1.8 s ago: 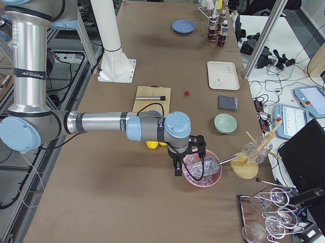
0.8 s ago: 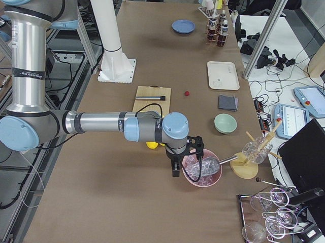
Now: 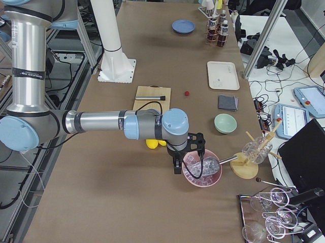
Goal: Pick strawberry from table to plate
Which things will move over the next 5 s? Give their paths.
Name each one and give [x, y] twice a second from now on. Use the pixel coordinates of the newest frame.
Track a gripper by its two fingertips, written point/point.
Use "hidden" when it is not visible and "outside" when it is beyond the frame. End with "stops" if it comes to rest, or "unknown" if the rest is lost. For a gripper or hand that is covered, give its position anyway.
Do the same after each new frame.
blue plate: [183, 26] [183, 26] [183, 26] [183, 26] [183, 26] [183, 26] [183, 26] [183, 28] [185, 28] [187, 29] [180, 47]
right gripper: [178, 174]/[178, 171] [180, 171]/[180, 168] [183, 164]/[183, 161] [186, 149]/[186, 146] [189, 134]/[189, 132] [189, 132]/[189, 129] [189, 129]/[189, 127] [189, 126]/[189, 124] [191, 115]/[191, 113] [192, 105]/[192, 102] [188, 98]/[188, 95]
left gripper: outside outside outside outside [186, 18]/[186, 16] [186, 20]/[186, 18] [185, 22]/[185, 20] [185, 23]/[185, 22] [186, 23]/[186, 22] [186, 24]/[186, 22] [180, 41]/[180, 39]

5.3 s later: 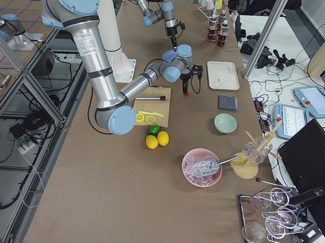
blue plate: [176, 58] [173, 63] [170, 69] stops
right gripper: [185, 94]/[185, 91] [186, 93]/[186, 90] [188, 93]/[188, 90] [188, 95]/[188, 91] [187, 97]/[187, 93] [188, 92]/[188, 89] [186, 87]/[186, 85] [179, 82]/[179, 79] [173, 76]/[173, 74] [168, 73]/[168, 70] [169, 76]/[170, 73]
left gripper: [176, 52]/[176, 50] [173, 55]/[173, 54] [171, 59]/[171, 57] [174, 57]/[174, 55] [180, 52]/[180, 50] [184, 48]/[184, 46] [186, 44]/[186, 42] [185, 37]/[185, 35] [184, 31]/[184, 29] [184, 27]/[184, 25] [184, 25]/[184, 23]

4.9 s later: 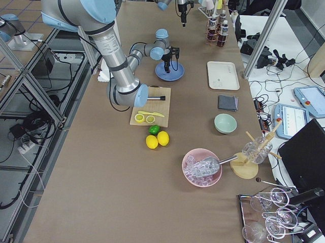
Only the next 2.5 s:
right gripper: [168, 73]/[168, 70] [175, 87]/[176, 84] [182, 100]/[184, 98] [184, 129]/[187, 128] [182, 163]/[184, 162] [178, 172]/[179, 170]
left gripper: [184, 27]/[184, 25] [184, 18]/[183, 17] [184, 10]/[183, 9] [184, 6]/[183, 5] outside outside

